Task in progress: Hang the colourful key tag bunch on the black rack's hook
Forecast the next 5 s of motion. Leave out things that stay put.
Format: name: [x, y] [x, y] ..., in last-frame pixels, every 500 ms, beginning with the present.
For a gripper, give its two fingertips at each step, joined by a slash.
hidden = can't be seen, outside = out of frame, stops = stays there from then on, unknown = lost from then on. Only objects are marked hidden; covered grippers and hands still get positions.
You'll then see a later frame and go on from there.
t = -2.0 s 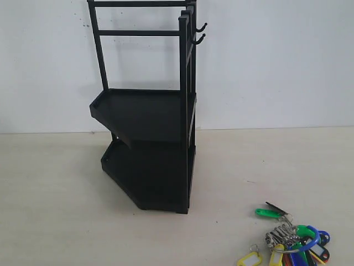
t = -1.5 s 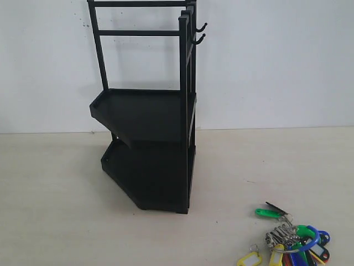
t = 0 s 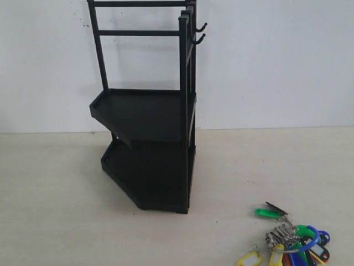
robot's right gripper: outside outside outside [349, 209]/[349, 209] [312, 223]/[340, 250] [312, 231]/[333, 255] [306, 234]/[335, 263] [295, 223]/[324, 251] [298, 226]/[316, 244] [297, 235]/[315, 253] [305, 244]/[307, 246]

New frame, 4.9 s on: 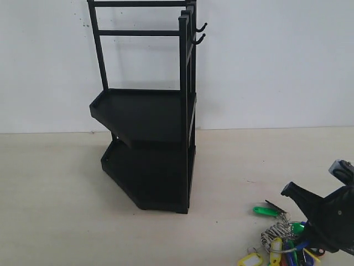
colourful key tag bunch: [287, 243] [294, 211] [307, 154] [302, 123] [271, 117] [266, 112] [268, 117] [283, 105] [279, 89] [278, 90] [263, 81]
robot's right gripper: [305, 244]/[307, 246] [308, 199]/[310, 200] [334, 126]/[336, 126] [353, 88]/outside [294, 75]/[295, 76] [284, 73]/[286, 73] [297, 70]/[299, 70] [297, 70]/[298, 70] [300, 52]/[302, 52] [299, 42]/[300, 42] [283, 41]/[285, 41]

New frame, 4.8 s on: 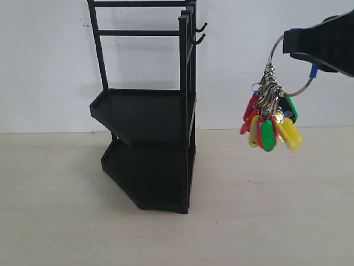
colourful key tag bunch: [279, 95] [243, 69] [220, 59] [220, 59] [217, 74] [209, 81] [201, 86] [190, 92] [195, 93] stops
robot's right gripper: [294, 47]/[296, 47] [270, 13]/[272, 13] [234, 10]/[236, 11] [231, 18]/[233, 18] [224, 39]/[225, 39] [219, 55]/[221, 54] [204, 49]/[205, 48] [190, 51]/[218, 39] [306, 32]/[331, 28] [328, 50]/[328, 50] [327, 50]/[328, 50]

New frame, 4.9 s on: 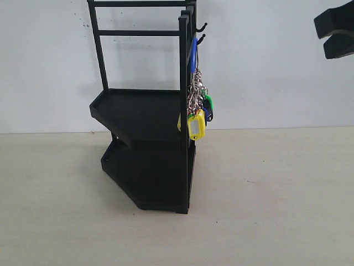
robot's right gripper: [327, 50]/[328, 50] outside outside outside outside outside outside outside stops

